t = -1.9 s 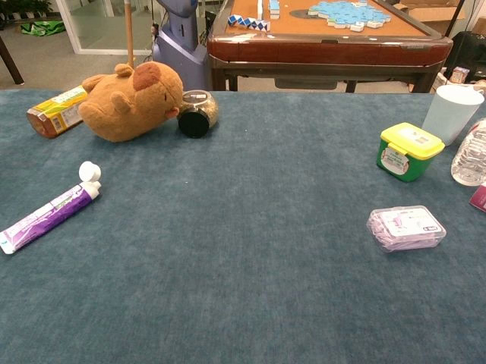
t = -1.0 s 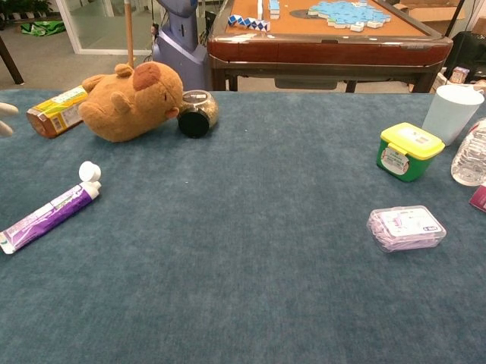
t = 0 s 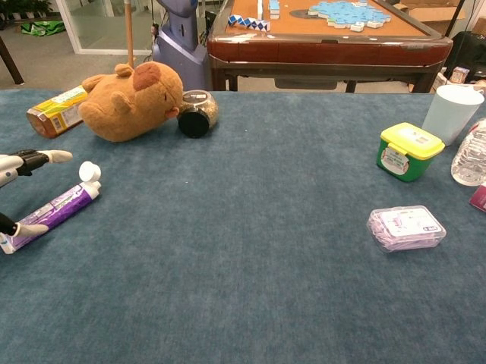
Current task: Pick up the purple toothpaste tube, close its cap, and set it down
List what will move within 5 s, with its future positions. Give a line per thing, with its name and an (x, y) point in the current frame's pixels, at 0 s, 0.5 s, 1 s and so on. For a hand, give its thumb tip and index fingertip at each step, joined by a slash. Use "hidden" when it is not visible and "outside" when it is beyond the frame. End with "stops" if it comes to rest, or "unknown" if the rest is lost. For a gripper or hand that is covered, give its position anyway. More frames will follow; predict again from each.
purple toothpaste tube: (52, 214) (54, 201) (55, 196) (55, 196) (55, 195) (55, 192) (75, 173) (124, 157) (150, 147) (158, 150) (159, 151)
left robot hand: (48, 228)/(72, 156) (38, 211)/(64, 143) (38, 208)/(64, 159) (47, 212)/(66, 181) (57, 206)/(67, 187) (59, 200)/(65, 184) (80, 180)/(86, 163) (128, 163)/(134, 144) (153, 154)/(160, 134) (162, 157)/(167, 137) (163, 156)/(168, 137)
right robot hand: outside outside outside outside outside outside outside (383, 129)/(335, 52) (305, 142)/(272, 74) (244, 154)/(220, 93) (216, 167)/(197, 111)

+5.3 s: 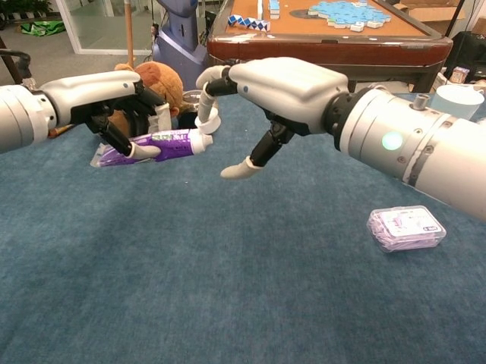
purple toothpaste tube: (156, 146) (156, 141) (156, 135) (152, 125) (163, 114) (173, 105) (175, 101) (182, 101) (181, 101) (178, 100) (176, 99)
left robot hand: (160, 151)/(165, 133) (161, 145)/(166, 128) (159, 139)/(165, 122) (151, 130)/(156, 111) (162, 119)/(165, 99) (174, 110)/(177, 90) (177, 105)/(177, 85) (187, 104)/(185, 83) (190, 102)/(185, 81) (188, 100)/(180, 80) (186, 99)/(176, 79)
right robot hand: (221, 174)/(202, 122) (226, 175)/(214, 129) (230, 163)/(221, 115) (227, 104)/(217, 32) (190, 39)/(196, 14) (152, 18)/(167, 8) (153, 13)/(163, 10) (152, 2)/(165, 0) (156, 0)/(167, 0) (155, 0)/(163, 0) (150, 0)/(157, 0)

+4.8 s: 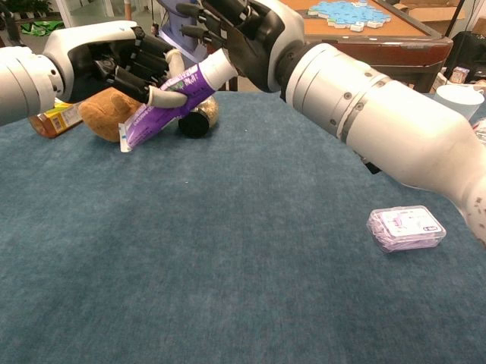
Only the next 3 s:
purple toothpaste tube: (178, 99) (174, 100) (158, 93) (147, 111) (134, 149) (121, 174) (119, 191)
left robot hand: (187, 99)/(177, 80) (184, 99)/(174, 79) (166, 93)/(157, 72) (155, 111)/(147, 91) (144, 150)/(140, 133) (134, 179)/(138, 165) (123, 187)/(140, 169)
right robot hand: (151, 0)/(159, 0) (149, 0)/(155, 0) (163, 0)/(166, 0) (203, 0)/(205, 0) (254, 0)/(258, 0) (300, 11)/(304, 0) (354, 27)/(355, 0)

